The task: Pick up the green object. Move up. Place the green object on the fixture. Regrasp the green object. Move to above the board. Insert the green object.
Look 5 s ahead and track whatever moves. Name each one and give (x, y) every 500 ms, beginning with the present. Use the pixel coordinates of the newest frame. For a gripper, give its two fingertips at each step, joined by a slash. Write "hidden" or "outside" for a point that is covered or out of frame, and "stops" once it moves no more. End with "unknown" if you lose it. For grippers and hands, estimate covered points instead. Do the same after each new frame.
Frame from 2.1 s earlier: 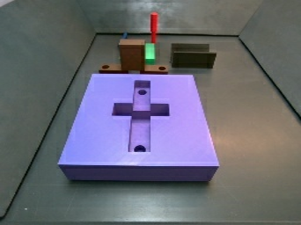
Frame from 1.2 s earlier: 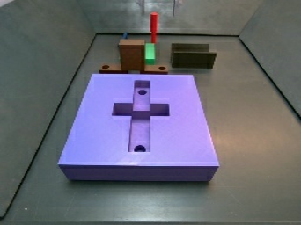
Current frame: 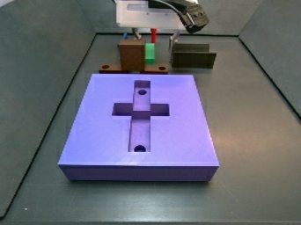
green U-shaped block: (137, 53) (137, 53) (137, 53) (137, 53) (137, 53) (137, 53) (138, 53) (139, 52) (140, 52) (140, 49) (140, 43)
gripper: (169, 51)/(141, 50) (170, 56)/(143, 55) (170, 57)/(142, 56) (166, 62)/(139, 60) (166, 66)/(138, 65) (166, 62)/(139, 61) (165, 63)/(138, 61) (157, 63)/(145, 62) (158, 63)/(146, 62) stops

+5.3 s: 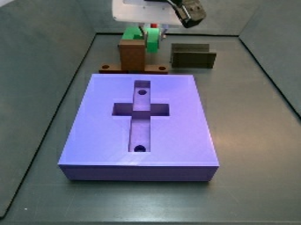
green U-shaped block: (140, 39) (144, 35) (161, 23) (169, 21) (176, 18) (184, 16) (189, 30) (195, 45) (193, 47) (194, 47) (195, 48)
gripper: (159, 48)/(146, 48) (164, 43)/(151, 42) (182, 26)/(168, 26) (194, 19)/(179, 20) (205, 10)/(189, 12) (208, 8)/(192, 9) (214, 19)/(199, 20) (216, 36)/(202, 38) (214, 40)/(200, 41) (215, 40)/(201, 41) (226, 39)/(195, 40)

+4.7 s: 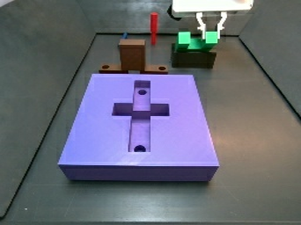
gripper: (217, 39)/(203, 40) (226, 38)/(195, 40) (236, 21)/(202, 21) (249, 15)/(215, 17) (250, 13)/(217, 14) (248, 10)/(214, 7) (244, 14)/(211, 11) (240, 21)/(208, 16) (238, 25)/(206, 20) (232, 37)/(200, 33) (226, 46)/(196, 44)

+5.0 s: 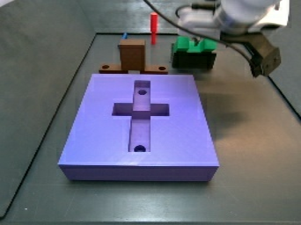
green U-shaped block: (195, 50) (195, 50) (194, 50) (193, 50) (194, 50) (195, 48) (201, 18) hidden hidden hidden hidden
gripper: (226, 46)/(196, 44) (226, 47)/(196, 46) (222, 45)/(193, 45) (214, 45)/(201, 45) (214, 44)/(201, 44) (215, 44)/(201, 44) (222, 20)/(207, 19) outside outside outside outside

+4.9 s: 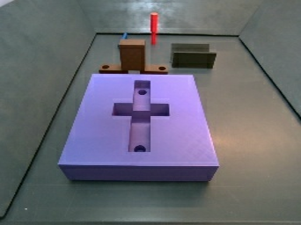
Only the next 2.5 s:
green U-shaped block: hidden hidden (152, 20) (160, 43) (156, 77) (144, 87)
gripper: outside outside outside (199, 23)/(172, 24) (190, 63)/(166, 64) (174, 73)/(151, 75)

